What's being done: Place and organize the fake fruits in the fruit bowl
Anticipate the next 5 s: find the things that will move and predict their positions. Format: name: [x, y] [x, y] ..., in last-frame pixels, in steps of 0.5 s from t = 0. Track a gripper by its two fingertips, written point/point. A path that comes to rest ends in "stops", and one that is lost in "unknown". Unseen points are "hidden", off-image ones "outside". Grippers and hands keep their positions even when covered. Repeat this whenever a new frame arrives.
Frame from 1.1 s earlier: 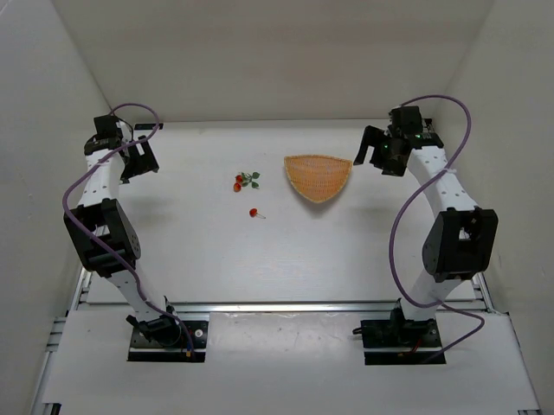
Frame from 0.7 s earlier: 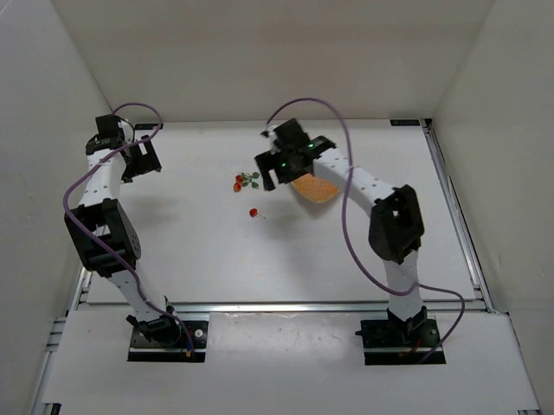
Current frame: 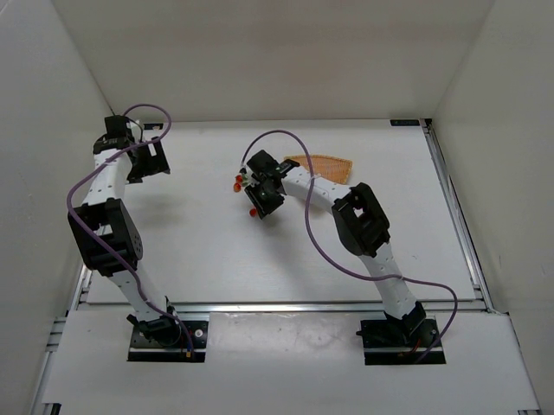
single red cherry with stem: [255, 213] [256, 206] [275, 166] [326, 163] [319, 176] [317, 181] stops
red-orange fruit sprig with green leaves: [246, 182] [246, 182] [246, 182] [246, 182] [250, 182] [260, 176] [294, 155] [316, 155] [318, 173] stops
robot's left gripper: [143, 180]/[169, 172] [145, 180]/[171, 172] [181, 162]/[206, 165] [239, 180]/[259, 194] [237, 183]/[251, 192] [243, 180]/[249, 184] [280, 152]/[285, 156] [309, 154]/[314, 159] [292, 147]/[310, 160] [127, 145]/[155, 142] [117, 181]/[146, 175]
robot's right gripper: [261, 217]/[268, 213] [260, 214]/[260, 214] [277, 175]/[277, 175] [327, 171]/[327, 171] [316, 174]/[337, 179] [326, 147]/[348, 153] [354, 148]/[376, 158] [370, 155]/[391, 166] [371, 154]/[394, 166] [390, 156]/[411, 173] [389, 155]/[409, 173]

